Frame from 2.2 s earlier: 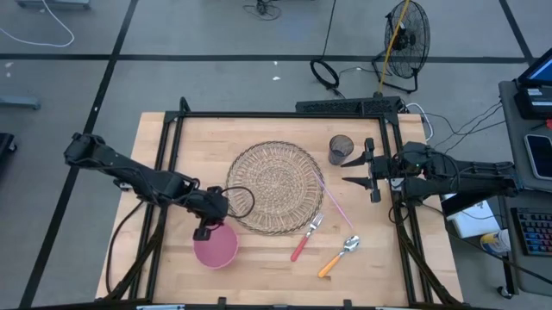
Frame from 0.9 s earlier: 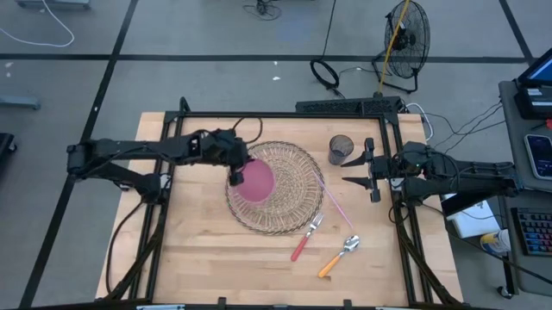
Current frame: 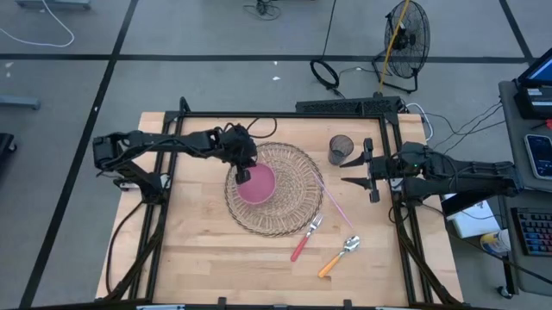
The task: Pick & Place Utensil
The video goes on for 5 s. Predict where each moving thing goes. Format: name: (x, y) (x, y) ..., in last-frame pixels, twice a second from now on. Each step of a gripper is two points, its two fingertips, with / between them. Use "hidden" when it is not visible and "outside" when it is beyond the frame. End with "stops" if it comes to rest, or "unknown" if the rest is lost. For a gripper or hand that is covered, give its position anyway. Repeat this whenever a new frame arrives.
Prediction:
robot's left gripper: (254, 165)/(254, 165) (254, 164)/(254, 166) (255, 162)/(256, 167) (254, 152)/(256, 163) (242, 160)/(241, 172) (238, 192)/(236, 203) (238, 208)/(235, 218) (232, 219)/(229, 229) (230, 218)/(228, 229) (232, 213)/(230, 224) (231, 213)/(230, 224)
robot's right gripper: (341, 178)/(340, 167) (341, 178)/(340, 168) (341, 178)/(340, 168) (341, 178)/(340, 168) (341, 179)/(339, 168) (335, 184)/(333, 174) (333, 194)/(331, 184) (328, 207)/(327, 198) (329, 227)/(327, 217) (326, 230)/(324, 221) (320, 229)/(317, 220)

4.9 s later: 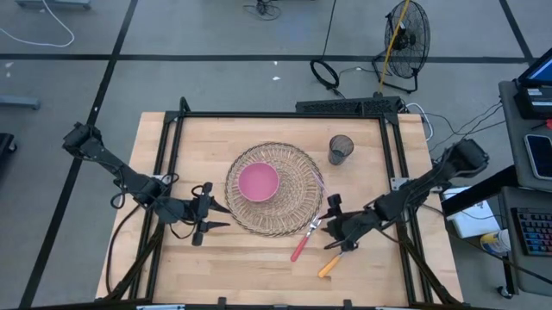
robot's right gripper: (321, 228)/(319, 219) (311, 244)/(308, 235) (305, 250)/(300, 242) (300, 251)/(295, 243) (304, 248)/(299, 240) (307, 244)/(302, 237) (308, 244)/(303, 236) (307, 240)/(306, 238) (307, 240)/(305, 237) (306, 240)/(305, 237) (301, 240)/(300, 237)

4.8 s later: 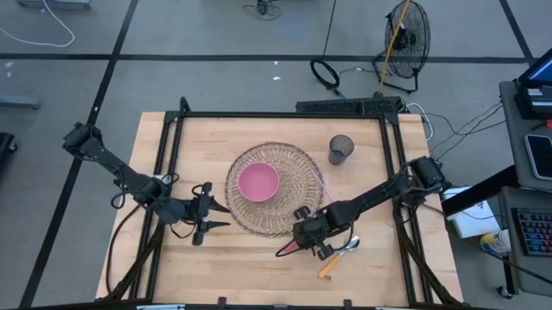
red-handled fork: (306, 238) (292, 227) (271, 187) (259, 175) (256, 173) (257, 174) (249, 178) stops
robot's right gripper: (305, 240)/(303, 237) (288, 227)/(287, 225) (265, 188)/(265, 185) (251, 173)/(252, 170) (250, 171)/(250, 169) (253, 173)/(253, 170) (252, 176)/(253, 171) (252, 176)/(253, 171) (252, 176)/(253, 171) (253, 183)/(254, 178) (268, 187)/(267, 181)

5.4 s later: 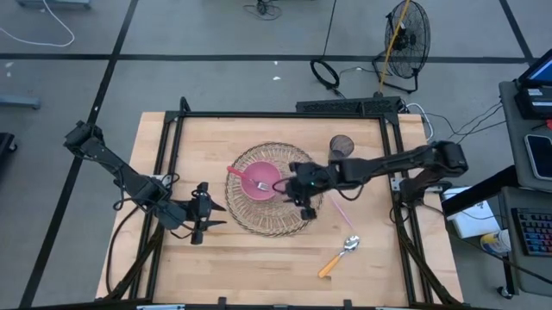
orange-handled spoon: (339, 256) (339, 256) (339, 256) (339, 256) (339, 256) (339, 256) (339, 256) (334, 254) (329, 249) (324, 243) (313, 231)
robot's right gripper: (284, 201)/(283, 195) (309, 229)/(307, 223) (324, 248)/(321, 242) (332, 257)/(328, 248) (337, 262)/(333, 253) (338, 265)/(334, 256) (336, 258)/(334, 252) (329, 250)/(329, 247) (320, 244)/(320, 242) stops

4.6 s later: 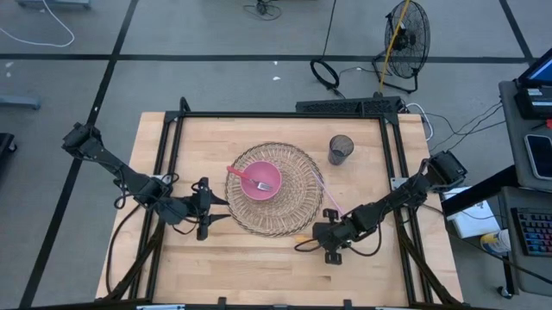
orange-handled spoon: (323, 242) (310, 229) (298, 215) (285, 191) (275, 174) (262, 168) (254, 164) (253, 166) stops
robot's right gripper: (319, 243)/(319, 240) (317, 243)/(317, 241) (298, 229)/(298, 226) (279, 191)/(280, 188) (270, 172)/(270, 169) (258, 164)/(259, 162) (251, 162)/(252, 159) (253, 165)/(254, 163) (253, 168)/(254, 166) (253, 167)/(254, 165) (247, 170)/(248, 168)

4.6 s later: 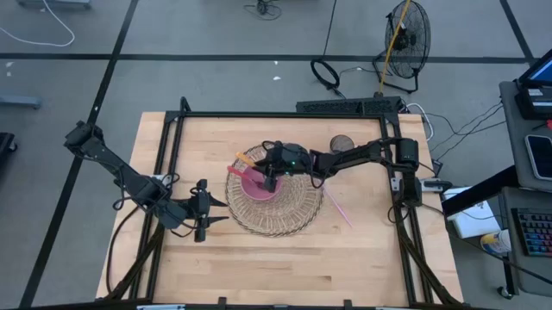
robot's left gripper: (228, 206)/(228, 217) (228, 207)/(228, 217) (227, 207)/(227, 217) (227, 207)/(227, 217) (227, 207)/(227, 217) (227, 207)/(227, 217) (227, 187)/(230, 197) (232, 181)/(234, 190) (237, 188)/(237, 197) stops
robot's right gripper: (253, 167)/(254, 164) (248, 170)/(248, 168) (249, 169)/(250, 166) (248, 170)/(249, 165) (250, 172)/(251, 165) (283, 170)/(284, 164) (314, 173)/(316, 167) (325, 170)/(327, 164) (330, 163)/(333, 156) (338, 157)/(343, 148) (335, 157)/(339, 149)

